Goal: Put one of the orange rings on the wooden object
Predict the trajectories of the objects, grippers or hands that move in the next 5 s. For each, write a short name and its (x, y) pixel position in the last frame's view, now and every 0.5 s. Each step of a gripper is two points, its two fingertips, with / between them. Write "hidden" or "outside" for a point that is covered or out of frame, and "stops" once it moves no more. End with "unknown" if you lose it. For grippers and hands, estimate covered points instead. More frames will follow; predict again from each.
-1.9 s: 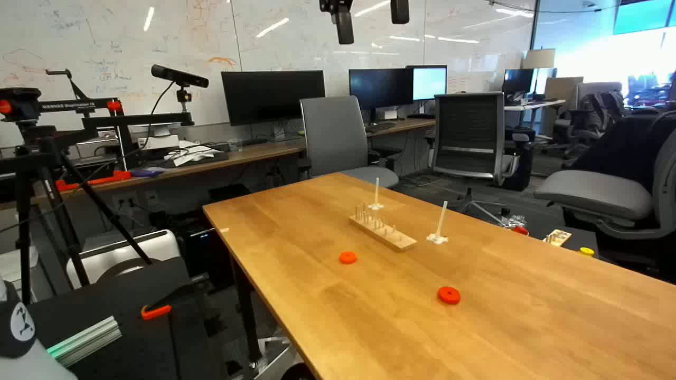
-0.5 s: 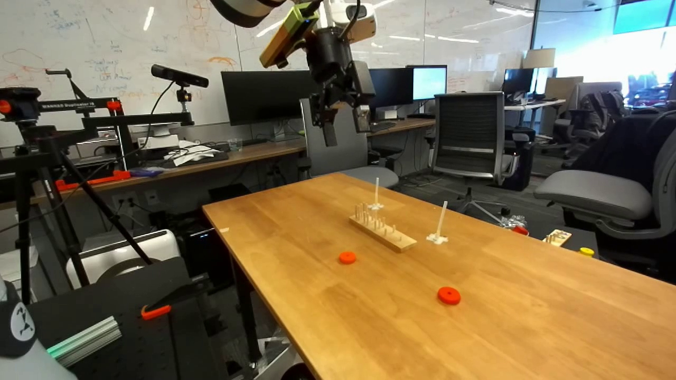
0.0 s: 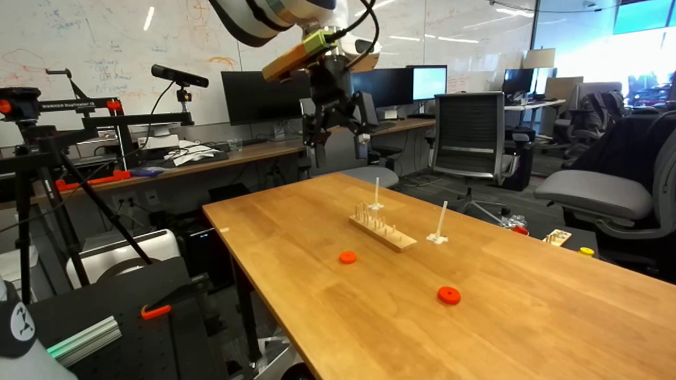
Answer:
gripper: (362, 159)/(325, 168) (368, 201)/(323, 199) (367, 206)/(322, 203) (341, 226)/(307, 212) (357, 249)/(326, 232) (361, 266)/(332, 248) (362, 266)/(334, 249) (360, 265)/(333, 249) (359, 269)/(333, 253) (358, 266)/(345, 258) (359, 258)/(346, 251)

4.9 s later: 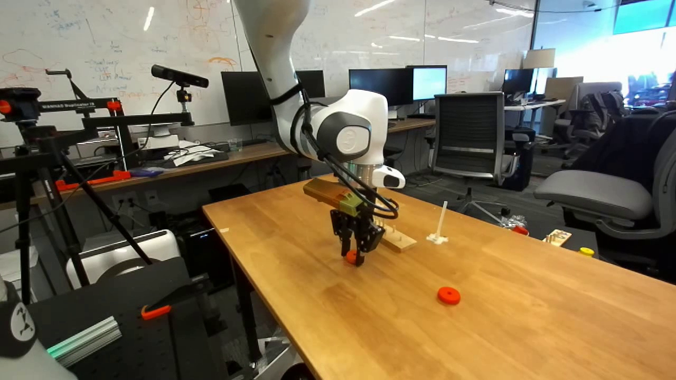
small orange ring: (353, 258) (355, 232) (357, 209) (367, 213) (375, 216) (377, 220) (379, 225) stops
gripper: (358, 263)/(346, 256) (360, 233)/(348, 227) (363, 213)/(351, 207) (370, 209)/(359, 203) (382, 223)/(371, 216) (385, 225)/(374, 218) (384, 231)/(374, 224) stops

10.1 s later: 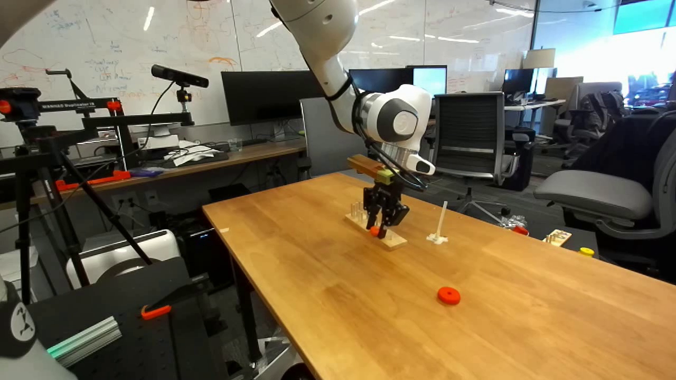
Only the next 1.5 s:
gripper: (381, 238)/(370, 230) (383, 235)/(362, 221) (381, 203)/(355, 191) (390, 165)/(365, 155)

